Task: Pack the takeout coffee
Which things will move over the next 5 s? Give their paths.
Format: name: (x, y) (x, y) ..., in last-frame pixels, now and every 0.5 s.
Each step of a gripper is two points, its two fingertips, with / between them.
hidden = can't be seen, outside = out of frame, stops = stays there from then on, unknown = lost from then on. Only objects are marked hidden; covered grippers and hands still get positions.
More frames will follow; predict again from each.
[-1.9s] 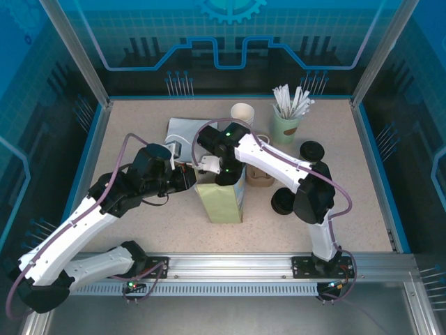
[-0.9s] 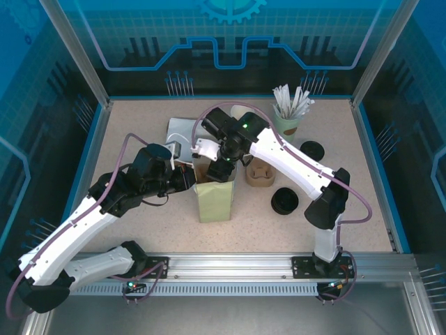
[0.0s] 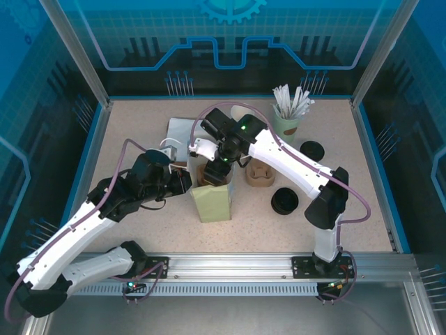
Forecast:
robot's right gripper: (209, 179)/(214, 168) (208, 175)/(210, 171) (208, 172)/(208, 172) (206, 172)/(206, 172) (207, 170)/(207, 170) (202, 162)/(202, 162) (199, 169)/(199, 169) (201, 173)/(201, 173) (207, 174)/(207, 174) (210, 176)/(210, 176) (210, 179)/(210, 179)

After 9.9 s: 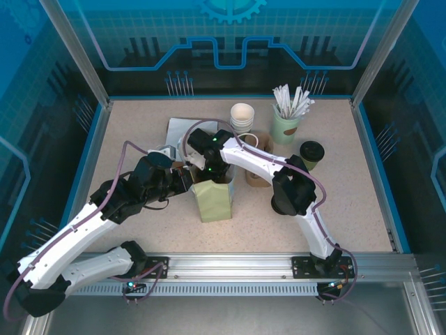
robot's left gripper: (190, 177)/(191, 177) (190, 177)/(191, 177) (190, 177)/(191, 177) (190, 177)/(191, 177) (190, 177)/(191, 177) (192, 177)/(193, 177) (192, 176)/(193, 175) (190, 176)/(195, 174) (176, 171)/(197, 167) (150, 155)/(178, 151) (169, 124)/(196, 130)
robot's right gripper: (209, 183)/(209, 183) (209, 183)/(209, 183) (209, 183)/(209, 183) (207, 184)/(207, 184) (206, 180)/(206, 180) (201, 162)/(201, 162) (207, 143)/(208, 142) (219, 139)/(229, 129) (238, 143)/(261, 125) (269, 148)/(295, 136) (277, 157)/(304, 148)

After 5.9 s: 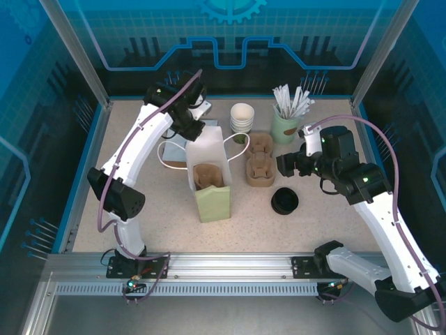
brown pulp cup carrier: (210, 181) (210, 184) (209, 187) stops
green coffee cup with black lid: (310, 155) (310, 155) (310, 155) (310, 155) (310, 155) (310, 154) (311, 153) (311, 153) (312, 154) (311, 159) (295, 156)
robot's left gripper: (191, 134)/(193, 135) (182, 134)/(183, 134) (180, 149)/(185, 149) (159, 147)/(185, 147) (138, 165)/(167, 162) (140, 167)/(169, 163) (142, 166)/(171, 163) (143, 166)/(172, 163) (145, 161)/(174, 157) (154, 144)/(182, 143) (167, 148)/(188, 150)
robot's right gripper: (281, 158)/(308, 150) (285, 158)/(312, 152) (293, 160)/(320, 158) (303, 161)/(330, 161) (302, 163)/(327, 164) (301, 159)/(325, 159) (300, 152)/(324, 153) (302, 153)/(323, 152) (304, 153)/(326, 153) (303, 163)/(326, 161) (289, 158)/(313, 152)

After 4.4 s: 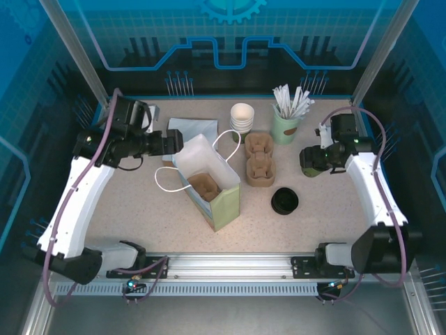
green paper bag with white handles: (208, 182) (208, 182) (208, 182) (210, 182) (213, 183) (214, 184) (214, 184) (214, 184) (216, 183) stops
green coffee cup with black lid: (314, 160) (299, 156) (278, 156) (237, 157) (221, 164) (217, 173) (218, 181) (219, 183) (221, 186) stops
robot's left gripper: (150, 144)/(178, 142) (165, 148)/(188, 149) (173, 149)/(186, 149) (180, 148)/(185, 148) (185, 149)/(189, 149) (187, 149)/(190, 149) (188, 149)/(191, 149) (188, 151)/(191, 151) (188, 151)/(191, 151) (188, 152)/(191, 152) (183, 152)/(192, 153)
robot's right gripper: (305, 161)/(328, 160) (292, 158)/(315, 153) (272, 158)/(295, 150) (231, 163)/(253, 150) (209, 168)/(230, 154) (207, 177)/(228, 163) (205, 185)/(225, 170) (205, 186)/(225, 171) (211, 190)/(230, 176) (212, 192)/(231, 178) (214, 194)/(232, 180)

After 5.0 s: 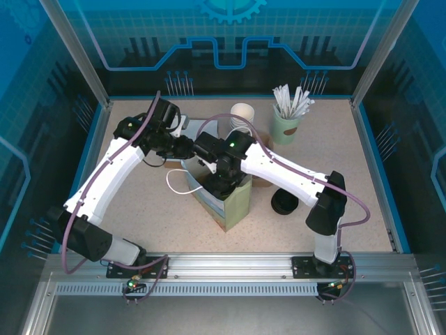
robot's right gripper: (214, 194)/(232, 180) (217, 196)/(234, 181) (217, 197)/(234, 182) (216, 194)/(233, 180) (212, 191)/(229, 177) (216, 195)/(232, 181) (221, 196)/(238, 182) (222, 199)/(239, 185) (223, 198)/(240, 184) (225, 199)/(242, 186) (226, 200)/(242, 186)

